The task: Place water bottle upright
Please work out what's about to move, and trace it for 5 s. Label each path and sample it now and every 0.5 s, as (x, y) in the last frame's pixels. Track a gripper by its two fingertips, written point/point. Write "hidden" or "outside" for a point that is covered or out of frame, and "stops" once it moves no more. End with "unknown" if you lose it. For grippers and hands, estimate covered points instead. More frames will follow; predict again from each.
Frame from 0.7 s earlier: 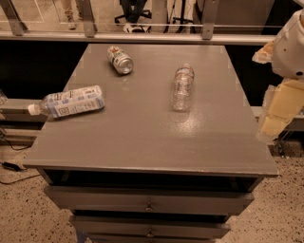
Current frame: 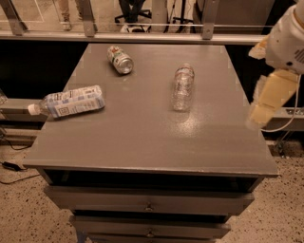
clear plastic water bottle: (183, 88) (183, 88) (183, 88) (183, 88) (183, 88) (183, 88) (185, 85) (189, 81) (192, 77) (196, 59) (198, 48)
robot gripper with yellow fingers: (252, 126)/(250, 54) (221, 106)/(235, 51) (191, 86)/(219, 48) (167, 73)/(212, 48) (159, 74)/(211, 56) (156, 77)/(209, 64) (161, 76)/(205, 65) (169, 72)/(201, 63) (177, 68)/(196, 62) (177, 47)/(193, 41) (182, 34)/(193, 25)

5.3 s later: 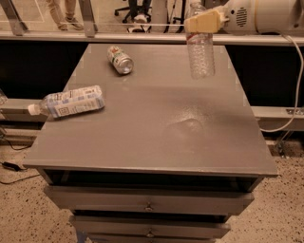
clear plastic water bottle: (199, 40) (196, 38) (193, 37) (193, 43) (196, 48) (199, 54) (203, 57) (209, 62) (211, 65) stops
robot gripper with yellow fingers: (186, 26)/(193, 15) (182, 24)/(189, 13) (181, 25)/(187, 13) (184, 36)/(191, 20) (189, 47)/(197, 30) (194, 52)/(202, 35) (199, 56)/(207, 39) (205, 61)/(212, 44) (207, 63)/(215, 46) (208, 64)/(215, 47) (209, 65)/(216, 47)

